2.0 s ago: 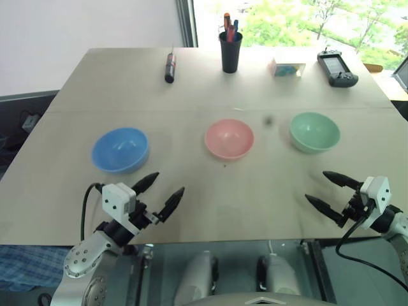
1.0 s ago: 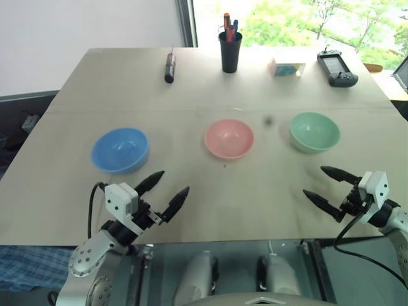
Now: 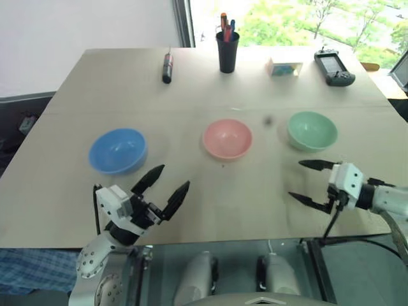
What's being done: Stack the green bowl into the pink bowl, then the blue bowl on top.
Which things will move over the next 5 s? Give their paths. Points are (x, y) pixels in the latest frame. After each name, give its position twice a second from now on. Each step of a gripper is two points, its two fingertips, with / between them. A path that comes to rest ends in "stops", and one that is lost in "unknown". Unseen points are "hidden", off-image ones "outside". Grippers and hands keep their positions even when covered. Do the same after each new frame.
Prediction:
pink bowl: (229, 139) (229, 139) (224, 139) (223, 138) (223, 140) (226, 150) (230, 155) (231, 158) stops
green bowl: (314, 133) (314, 133) (308, 129) (308, 129) (308, 129) (308, 129) (308, 129) (308, 129) (308, 129) (314, 126) (306, 124)
blue bowl: (120, 150) (120, 150) (112, 153) stops
left gripper: (164, 164)/(190, 180) (165, 163)/(191, 180) (153, 173)/(180, 187) (146, 178)/(175, 192) (150, 176)/(177, 191) (160, 167)/(185, 185) (166, 164)/(189, 183) (173, 160)/(194, 179) (184, 150)/(203, 170) (187, 148)/(206, 169) (187, 146)/(207, 167)
right gripper: (298, 162)/(288, 192) (243, 135)/(241, 168) (220, 133)/(221, 165) (215, 144)/(217, 165) (218, 157)/(218, 165) (221, 171)/(220, 178) (233, 162)/(231, 178) (257, 144)/(252, 171) (300, 131)/(289, 152) (305, 137)/(300, 145) (297, 138)/(292, 144)

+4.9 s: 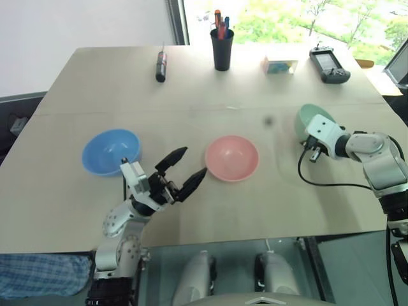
green bowl: (316, 126) (267, 118) (233, 159) (234, 156) stops
blue bowl: (111, 153) (111, 153) (111, 153) (113, 152) (113, 151) (114, 151) (114, 150) (111, 150) (133, 134) (203, 125) (239, 150)
left gripper: (187, 147)/(207, 168) (186, 145)/(206, 165) (187, 144)/(206, 166) (175, 143)/(198, 160) (150, 143)/(179, 154) (121, 149)/(154, 159) (97, 156)/(130, 170) (127, 157)/(139, 164) (147, 140)/(158, 147) (207, 136)/(215, 148) (251, 140)/(249, 159)
right gripper: (304, 138)/(300, 143) (267, 136)/(259, 146) (226, 153)/(233, 180) (268, 125)/(263, 152) (283, 121)/(277, 151) (278, 125)/(276, 157) (276, 126)/(275, 159) (278, 129)/(276, 161) (280, 127)/(276, 159) (280, 120)/(276, 153) (281, 119)/(276, 150)

